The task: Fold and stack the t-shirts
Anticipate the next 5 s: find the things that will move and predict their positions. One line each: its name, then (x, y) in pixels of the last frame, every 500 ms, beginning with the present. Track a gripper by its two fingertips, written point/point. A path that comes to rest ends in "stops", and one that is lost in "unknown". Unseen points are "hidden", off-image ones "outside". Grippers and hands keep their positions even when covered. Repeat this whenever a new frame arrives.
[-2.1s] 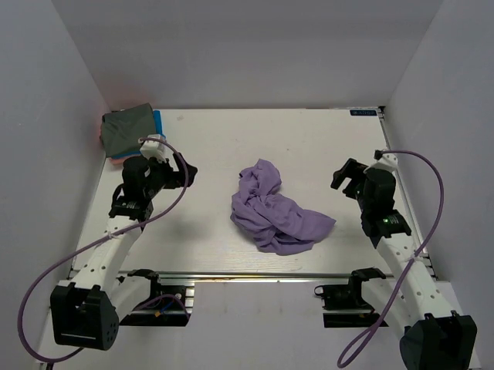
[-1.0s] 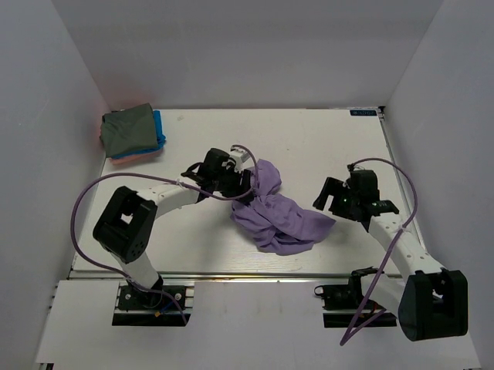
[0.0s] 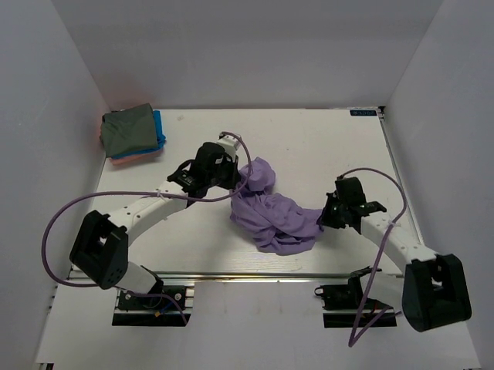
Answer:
purple t-shirt: (272, 211) (270, 174) (279, 156) (286, 151) (269, 199) (263, 208) (262, 208) (262, 208) (262, 206) (263, 199) (266, 195)
robot's left gripper: (240, 177)/(240, 177) (209, 133)/(209, 133) (178, 88)/(178, 88) (148, 80)/(148, 80) (211, 126)/(211, 126) (210, 148)/(229, 149) (216, 165)/(239, 169) (224, 259)/(244, 269) (244, 288)/(246, 289) (239, 222)/(239, 222) (217, 190)/(217, 190)
robot's right gripper: (319, 221)/(319, 221) (353, 146)/(353, 146) (427, 77)/(427, 77) (465, 79)/(465, 79) (364, 129)/(364, 129) (326, 163)/(341, 169) (333, 155)/(356, 166) (332, 176)/(355, 186) (331, 180)/(354, 190) (325, 182)/(346, 188) (321, 174)/(338, 179)

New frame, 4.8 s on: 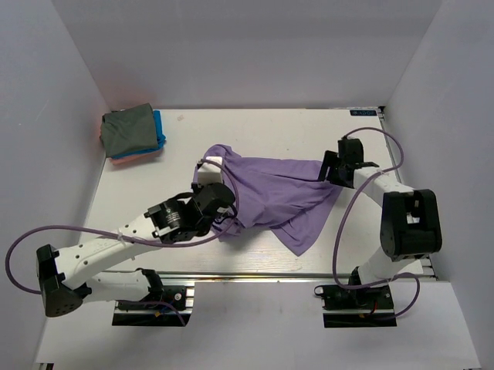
purple t-shirt: (266, 195) (266, 194) (270, 191) (270, 157) (266, 146) (269, 168) (280, 219) (275, 221) stops
robot's left gripper: (219, 197)/(219, 197) (212, 180)/(212, 180) (197, 158)/(197, 158) (165, 103)/(165, 103) (124, 73)/(124, 73) (107, 75)/(107, 75) (195, 148)/(195, 148) (192, 152)/(192, 152) (186, 159)/(186, 159) (187, 164)/(187, 164) (189, 165)/(189, 165)
robot's right gripper: (322, 178)/(341, 182) (325, 175)/(331, 177) (331, 162)/(331, 162) (362, 118)/(362, 118) (412, 85)/(412, 85) (429, 96)/(429, 96) (338, 162)/(338, 162) (319, 152)/(340, 158) (340, 203)/(359, 215) (344, 206)/(356, 214) (345, 206)/(345, 206)

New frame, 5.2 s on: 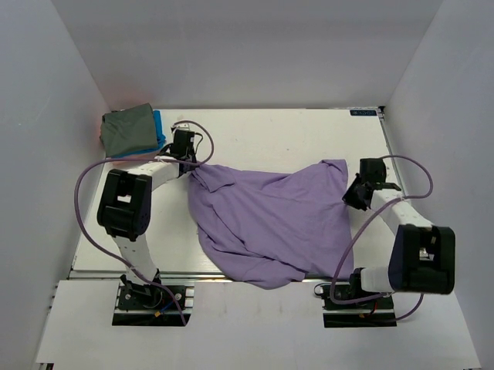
purple t-shirt: (273, 221) (266, 195) (267, 167) (266, 164) (255, 196) (256, 224) (256, 202) (255, 199) stops
robot's left gripper: (189, 165)/(189, 165) (171, 127)/(171, 127) (109, 85)/(109, 85) (49, 91)/(49, 91) (113, 104)/(113, 104) (185, 150)/(185, 150) (183, 132)/(202, 127) (184, 132)/(206, 128) (231, 222)/(251, 232) (252, 266)/(266, 284) (259, 280)/(259, 280)
robot's right gripper: (347, 202)/(347, 202) (378, 149)/(378, 149) (423, 110)/(423, 110) (476, 118)/(476, 118) (407, 134)/(407, 134) (341, 170)/(341, 170) (326, 137)/(342, 145) (337, 149)/(357, 159) (334, 205)/(354, 217) (340, 209)/(340, 209) (342, 172)/(342, 172)

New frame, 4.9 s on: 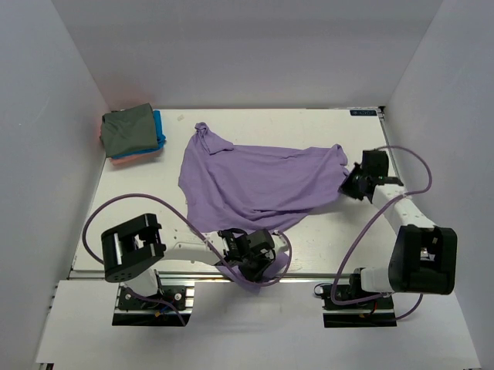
purple t-shirt: (255, 197) (253, 197) (253, 196) (253, 196) (253, 197) (253, 197) (253, 197) (252, 197) (260, 180) (269, 162) (247, 158)
robot's left gripper: (260, 280)/(260, 280) (255, 279)/(255, 279) (254, 279)/(254, 279) (252, 275)/(252, 275) (250, 268)/(250, 268) (245, 263)/(259, 280) (244, 275)/(257, 293) (251, 282)/(251, 282) (242, 223)/(242, 223) (181, 126)/(181, 126) (135, 63)/(135, 63)
robot's right gripper: (341, 189)/(341, 189) (334, 146)/(334, 146) (315, 125)/(321, 126) (345, 129)/(366, 138) (346, 166)/(362, 178) (346, 168)/(353, 173) (347, 174)/(347, 174) (347, 173)/(347, 173) (362, 157)/(362, 157) (387, 130)/(387, 130) (426, 103)/(426, 103)

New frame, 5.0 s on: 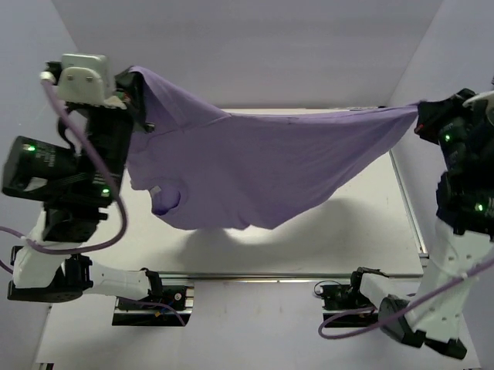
purple t-shirt: (247, 158) (247, 166) (273, 196) (278, 197) (274, 202) (270, 188) (267, 177) stops
robot's left gripper: (139, 64)/(139, 64) (82, 58)/(82, 58) (191, 87)/(191, 87) (210, 114)/(210, 114) (228, 111)/(228, 111) (202, 80)/(202, 80) (205, 88)/(205, 88) (185, 100)/(205, 101) (185, 124)/(208, 124) (199, 223)/(220, 224) (196, 261)/(215, 259)
robot's right gripper: (423, 103)/(423, 103) (453, 116)/(453, 116) (423, 127)/(423, 127) (391, 139)/(391, 139) (379, 142)/(379, 142) (371, 138)/(371, 138) (358, 124)/(358, 124) (345, 117)/(364, 123) (352, 155)/(372, 167) (350, 191)/(370, 205) (350, 199)/(369, 214)

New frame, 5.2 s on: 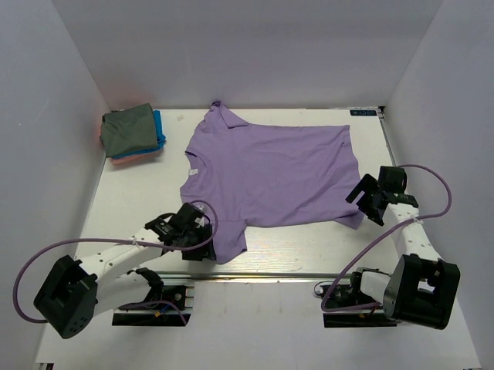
purple t-shirt: (267, 177) (268, 176) (269, 176) (274, 176) (278, 179) (279, 181) (278, 179) (278, 176) stops
robot's left gripper: (202, 259)/(216, 258) (219, 242)/(219, 242) (224, 239)/(224, 239) (215, 223)/(215, 223) (184, 228)/(184, 228) (206, 215)/(206, 215) (198, 189)/(198, 189) (201, 172)/(201, 172) (184, 169)/(206, 164) (177, 204)/(199, 198) (184, 210)/(195, 207)
robot's right gripper: (349, 201)/(369, 216) (350, 215)/(365, 227) (355, 222)/(355, 222) (368, 218)/(368, 218) (384, 228)/(384, 228) (377, 221)/(377, 221) (377, 206)/(377, 206) (371, 193)/(371, 193) (357, 177)/(374, 184) (358, 196)/(379, 210) (357, 213)/(374, 227)

